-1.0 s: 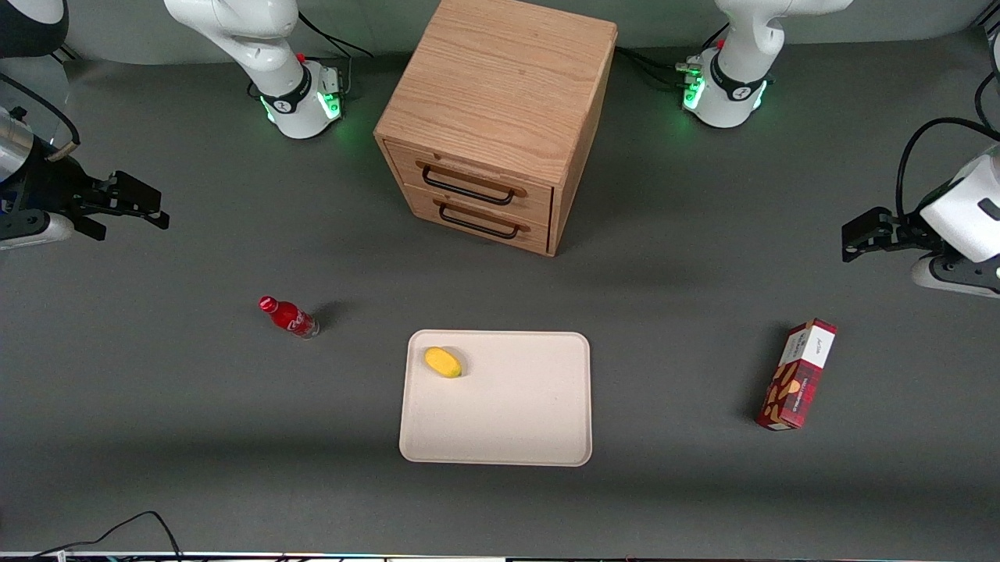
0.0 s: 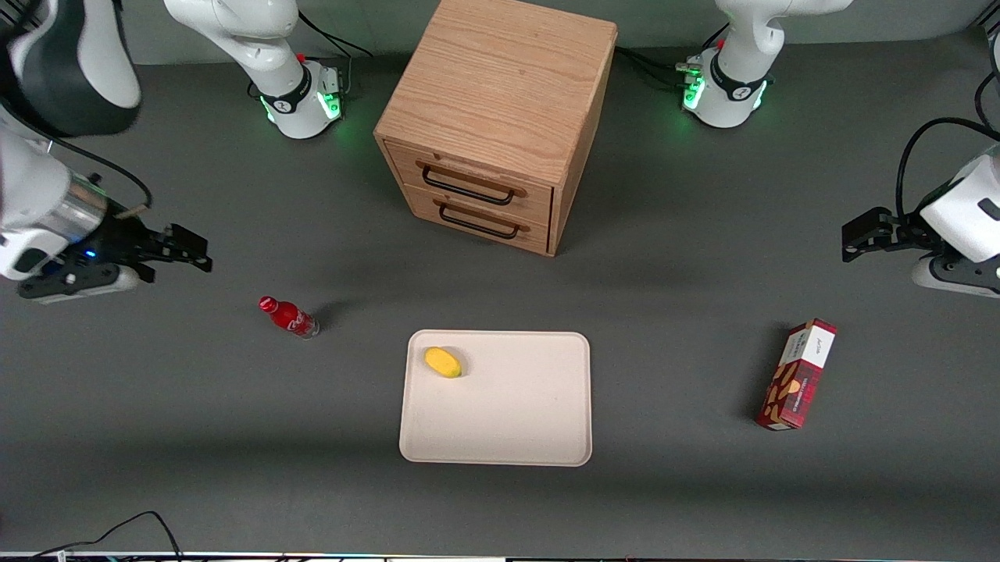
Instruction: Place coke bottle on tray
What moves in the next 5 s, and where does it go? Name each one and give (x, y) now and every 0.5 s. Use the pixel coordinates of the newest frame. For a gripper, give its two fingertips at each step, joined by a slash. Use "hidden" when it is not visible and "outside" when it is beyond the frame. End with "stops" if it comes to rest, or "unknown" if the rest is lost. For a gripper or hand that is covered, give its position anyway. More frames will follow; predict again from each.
red coke bottle: (291, 318) (291, 318) (291, 318) (279, 306) (265, 291) (251, 276) (206, 236) (222, 248) (324, 331) (393, 393) (424, 417)
gripper: (155, 276)/(208, 267) (219, 296)/(265, 288) (240, 307)/(283, 298) (254, 313)/(288, 306) (264, 302)/(278, 299) (237, 274)/(253, 271) (154, 202)/(174, 198) (154, 217)/(174, 214) (298, 322)/(316, 320) (370, 388)/(387, 385) (398, 402)/(414, 398)

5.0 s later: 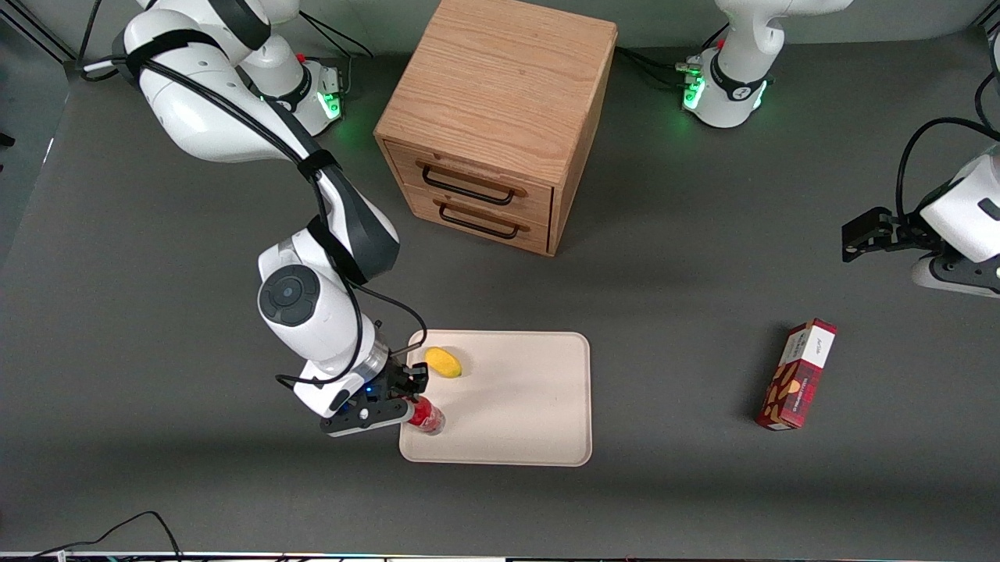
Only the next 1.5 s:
gripper: (397, 402)/(414, 398) (407, 405)/(423, 401) (398, 408)/(428, 402) (343, 393)/(396, 384)

